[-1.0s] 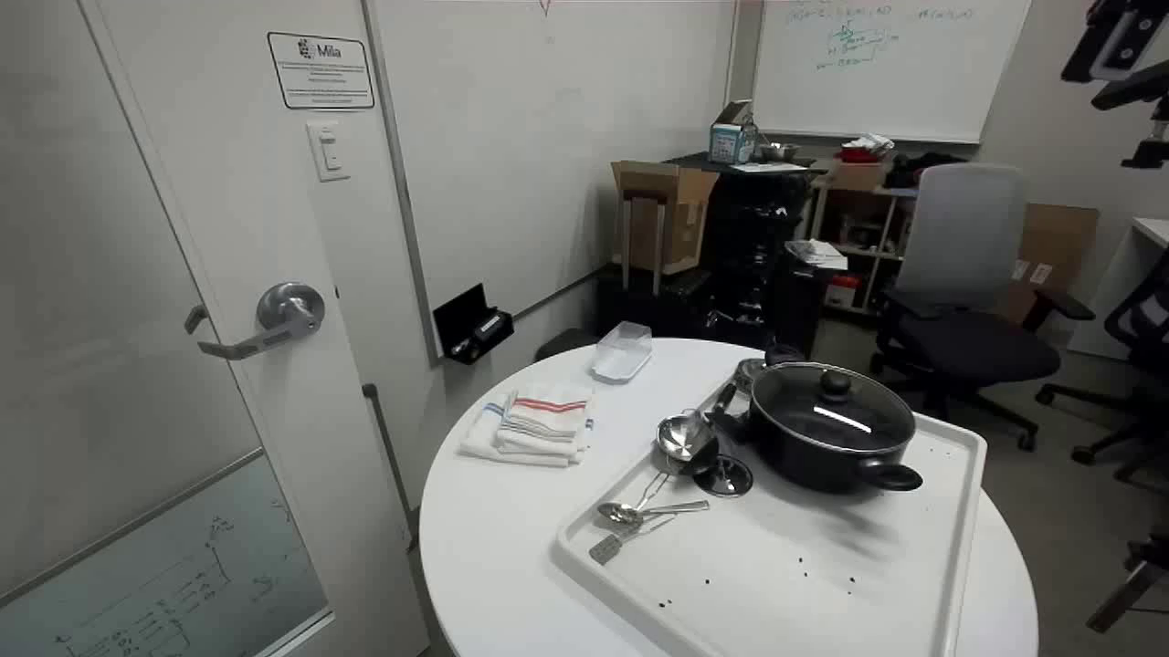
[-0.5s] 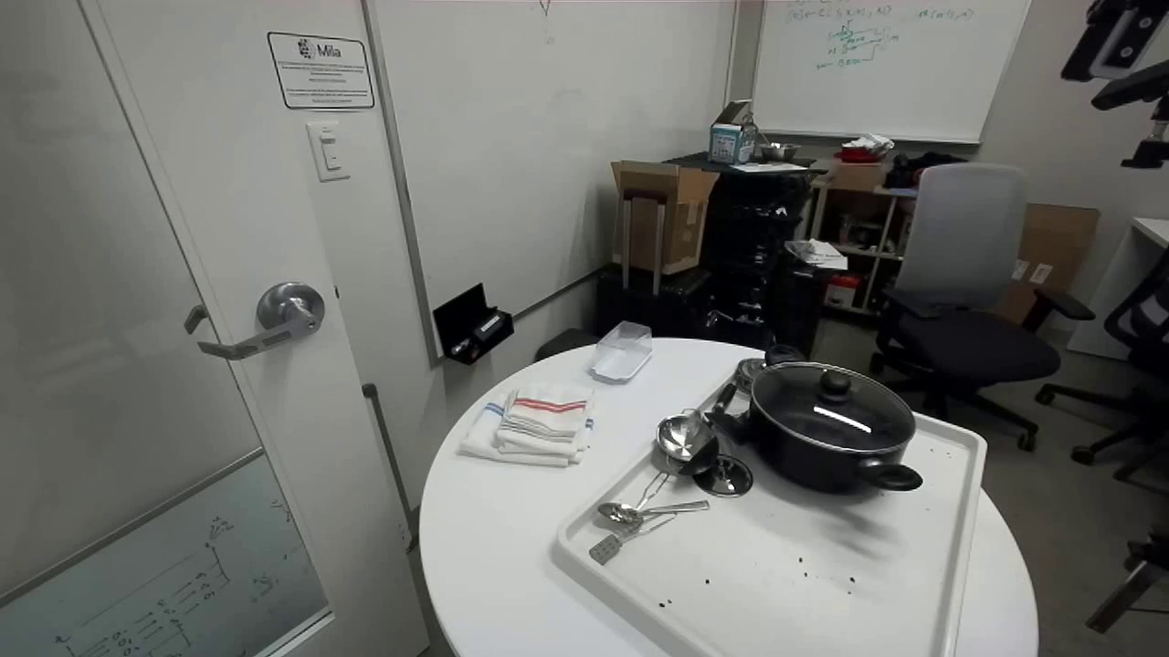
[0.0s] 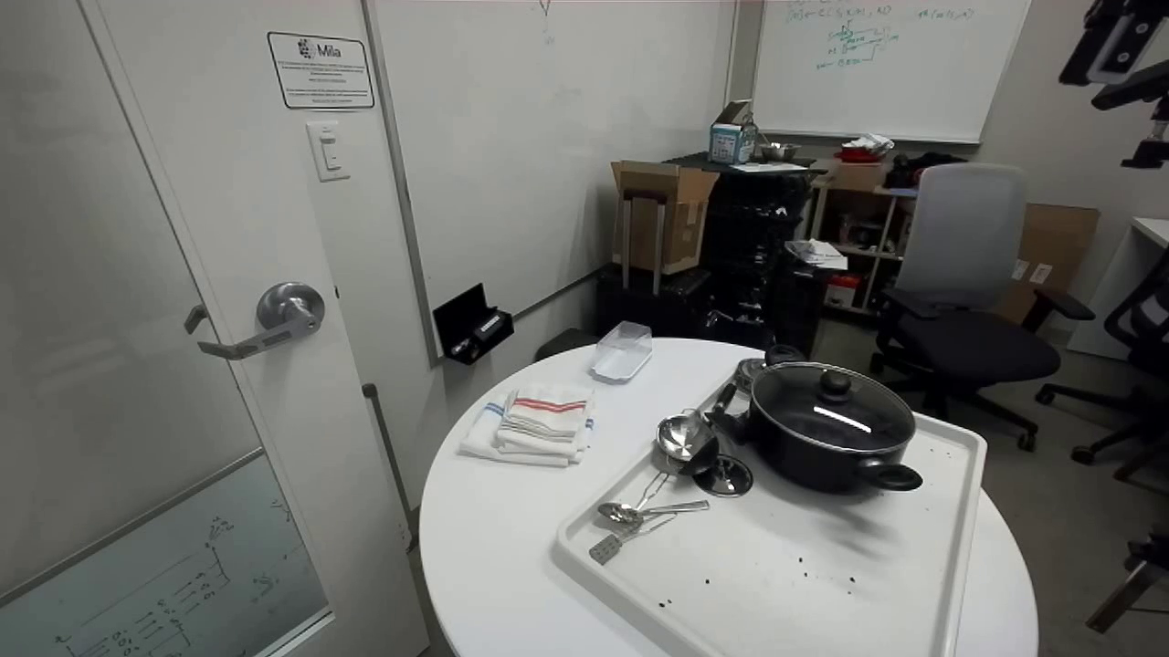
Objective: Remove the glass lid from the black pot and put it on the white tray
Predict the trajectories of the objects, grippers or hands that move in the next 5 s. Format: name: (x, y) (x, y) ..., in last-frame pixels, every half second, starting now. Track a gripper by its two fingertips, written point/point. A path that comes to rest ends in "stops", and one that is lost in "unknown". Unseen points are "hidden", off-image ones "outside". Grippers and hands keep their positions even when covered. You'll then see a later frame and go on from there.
gripper: (1068, 82)/(1094, 82) (1013, 135)/(1015, 142) (940, 205)/(916, 217) (899, 259)/(860, 272) (869, 294)/(827, 306) (856, 331)/(815, 345) (847, 352)/(808, 368) (844, 367)/(810, 386) (845, 373)/(813, 394) (845, 378)/(819, 397) (839, 377)/(822, 389)

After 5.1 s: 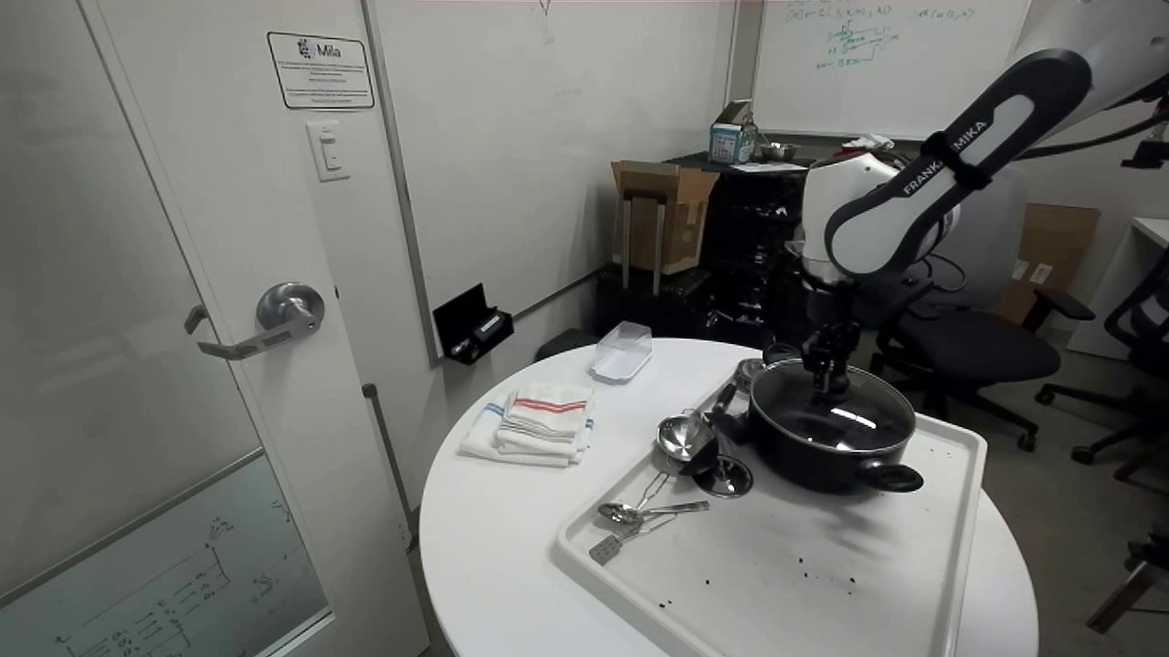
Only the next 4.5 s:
glass lid with black knob: (833, 403) (840, 392) (847, 381) (832, 388) (811, 425) (796, 471) (790, 513) (785, 546) (792, 568) (800, 579)
gripper: (839, 377)/(823, 389) (846, 374)/(830, 386) (852, 354)/(838, 366) (837, 358)/(824, 370) (812, 388)/(802, 406) (791, 429)/(783, 455) (783, 469)/(777, 499) (779, 499)/(773, 530) (788, 525)/(782, 555) (793, 536)/(789, 568)

